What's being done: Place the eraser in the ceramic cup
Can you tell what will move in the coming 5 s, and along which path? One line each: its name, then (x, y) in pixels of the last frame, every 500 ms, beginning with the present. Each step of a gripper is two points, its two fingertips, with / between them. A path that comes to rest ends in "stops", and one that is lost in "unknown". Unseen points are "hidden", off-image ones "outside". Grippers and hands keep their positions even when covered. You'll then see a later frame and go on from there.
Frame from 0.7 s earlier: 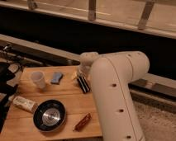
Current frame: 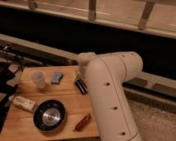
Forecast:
black eraser with white stripes: (81, 85) (75, 82) (70, 79) (65, 76) (60, 72) (55, 69) (50, 66) (45, 63) (40, 60) (36, 58) (35, 58)
robot's right gripper: (74, 82)/(80, 81) (78, 82)/(78, 82) (79, 76)/(80, 76) (77, 70)/(78, 70) (69, 64)/(70, 64) (60, 59)/(61, 59) (51, 54)/(52, 54) (42, 51)/(43, 50) (35, 51)/(36, 51) (31, 52)/(33, 52) (29, 52)/(30, 52)

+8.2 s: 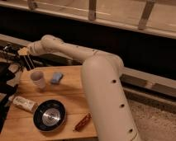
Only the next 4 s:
black eraser with white stripes: (28, 62) (27, 62) (29, 65) (31, 67) (33, 68) (34, 70) (34, 71) (36, 74) (39, 79)
robot's right gripper: (23, 53)/(24, 53) (22, 53)/(23, 53) (25, 56)/(26, 55) (27, 59)/(28, 59) (29, 59)/(30, 59) (31, 60)/(32, 60) (27, 62)/(35, 61) (26, 63)/(38, 62) (26, 63)/(38, 61)

